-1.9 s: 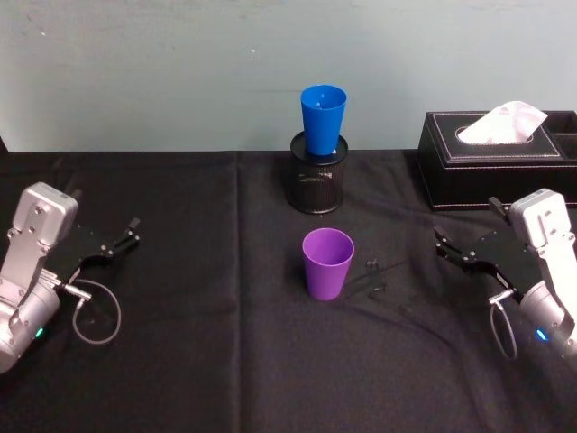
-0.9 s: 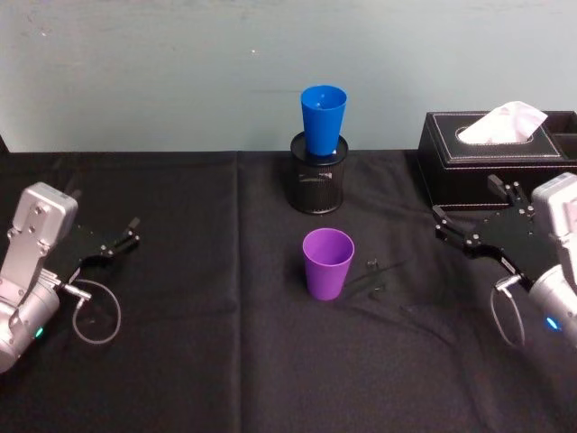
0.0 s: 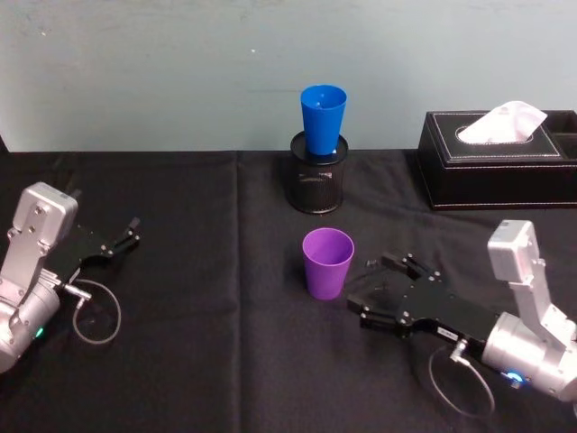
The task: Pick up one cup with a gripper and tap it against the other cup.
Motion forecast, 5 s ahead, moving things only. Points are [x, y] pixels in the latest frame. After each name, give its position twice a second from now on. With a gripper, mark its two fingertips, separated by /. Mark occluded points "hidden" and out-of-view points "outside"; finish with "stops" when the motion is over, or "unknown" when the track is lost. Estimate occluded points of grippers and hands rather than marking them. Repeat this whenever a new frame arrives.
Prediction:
purple plastic cup: [327, 262] [327, 262] [325, 261] [324, 259] [323, 258] [325, 255] [329, 237] [332, 214] [332, 203] stops
robot's right gripper: [349, 300]/[382, 259] [326, 287]/[359, 249] [309, 272]/[341, 235] [302, 264]/[335, 229] [304, 262]/[333, 231] [306, 259]/[330, 233] [315, 234]/[340, 208] [314, 212]/[338, 186] [315, 201]/[339, 174] stops

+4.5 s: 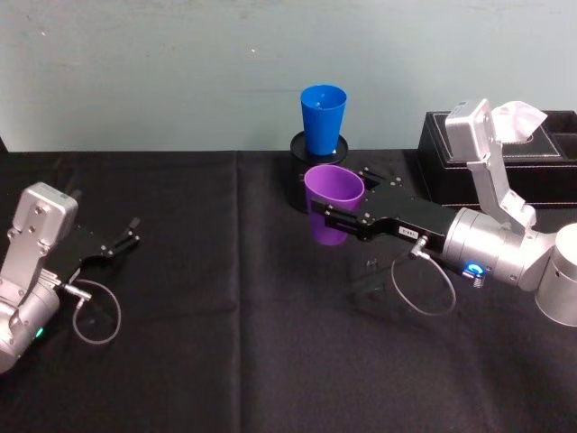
purple plastic cup: [332, 203] [332, 203] [332, 203] [332, 203] [332, 203] [332, 203] [332, 202] [332, 202] [335, 180] [336, 155] [331, 139]
robot's right gripper: [315, 201]/[339, 175] [315, 201]/[339, 175] [315, 201]/[339, 175] [315, 201]/[339, 175] [315, 201]/[339, 175] [315, 201]/[339, 175] [315, 201]/[339, 175] [315, 201]/[339, 175] [319, 180]/[347, 157] [317, 145]/[347, 126] [313, 131]/[343, 114]

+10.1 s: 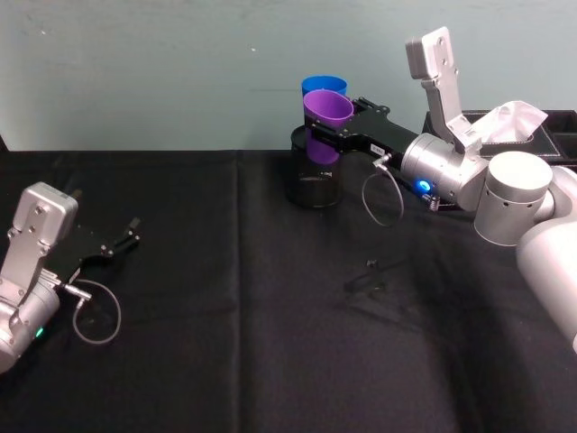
purple plastic cup: [325, 124] [325, 124] [325, 124] [322, 126] [326, 149] [330, 197] [329, 229] [328, 250] [327, 257] stops
robot's right gripper: [309, 118]/[337, 102] [309, 118]/[338, 102] [309, 118]/[338, 102] [304, 114]/[333, 97] [307, 141]/[336, 121] [311, 195]/[340, 173] [311, 229]/[339, 206] [311, 247]/[338, 225] [309, 255]/[337, 233] [310, 256]/[337, 233] [305, 260]/[343, 229]

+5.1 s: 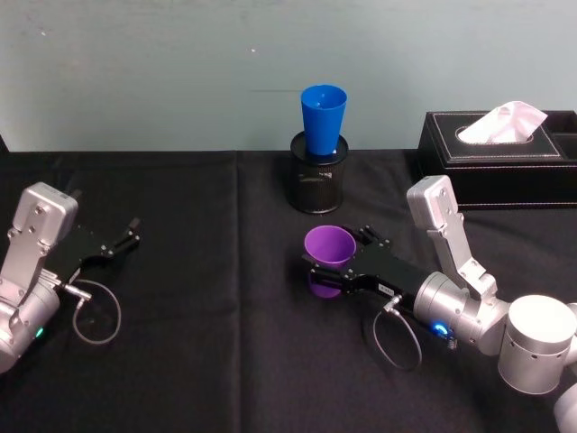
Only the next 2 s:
robot's right gripper: [305, 260]/[343, 229] [309, 243]/[349, 213] [359, 189]/[409, 170] [412, 192]/[467, 180] [412, 192]/[467, 181]

